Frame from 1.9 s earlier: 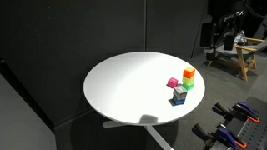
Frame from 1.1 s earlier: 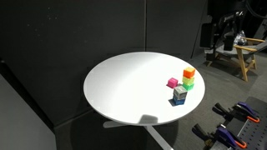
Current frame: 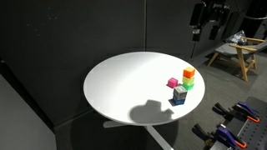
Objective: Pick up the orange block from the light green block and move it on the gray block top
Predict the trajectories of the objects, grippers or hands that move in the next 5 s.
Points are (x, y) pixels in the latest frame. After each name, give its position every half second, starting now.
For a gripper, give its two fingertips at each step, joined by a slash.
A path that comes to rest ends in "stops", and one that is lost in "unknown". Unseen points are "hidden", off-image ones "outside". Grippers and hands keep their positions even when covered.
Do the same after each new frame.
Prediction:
gripper: (212, 40)/(197, 42) (203, 37)/(187, 37) (207, 35)/(194, 35) (213, 35)/(201, 36) (207, 45)/(195, 47) (202, 49)/(192, 53) (199, 50)/(188, 53) (198, 49)/(187, 52) (198, 50)/(187, 52) (196, 52)/(186, 56) (196, 57)/(187, 61)

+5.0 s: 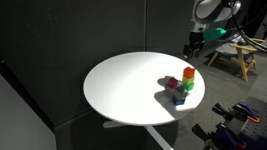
orange block: (189, 72) (189, 72) (189, 72) (189, 72) (189, 72) (189, 72) (190, 72) (190, 70) (191, 68) (187, 71) (184, 75)
gripper: (196, 57)/(187, 61) (195, 61)/(186, 65) (196, 63)/(187, 67) (196, 65)/(187, 69) (196, 67)/(187, 71) (195, 69)/(187, 73) (193, 73)/(188, 75) (194, 71)/(189, 73) (195, 68)/(190, 71) (190, 71)/(185, 73) (187, 75)/(182, 78)

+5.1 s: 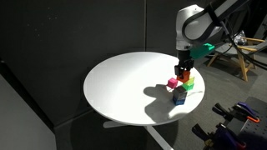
orange block: (183, 76) (183, 79) (182, 83) (182, 85) stops
gripper: (187, 76)/(182, 79) (187, 79)/(182, 82) (186, 82)/(181, 85) (186, 84)/(181, 87) (187, 84)/(181, 88) (189, 81)/(179, 88) (191, 78)/(182, 85) (194, 70)/(185, 77) (196, 58)/(185, 63) (206, 49)/(195, 52) (229, 39)/(218, 42)

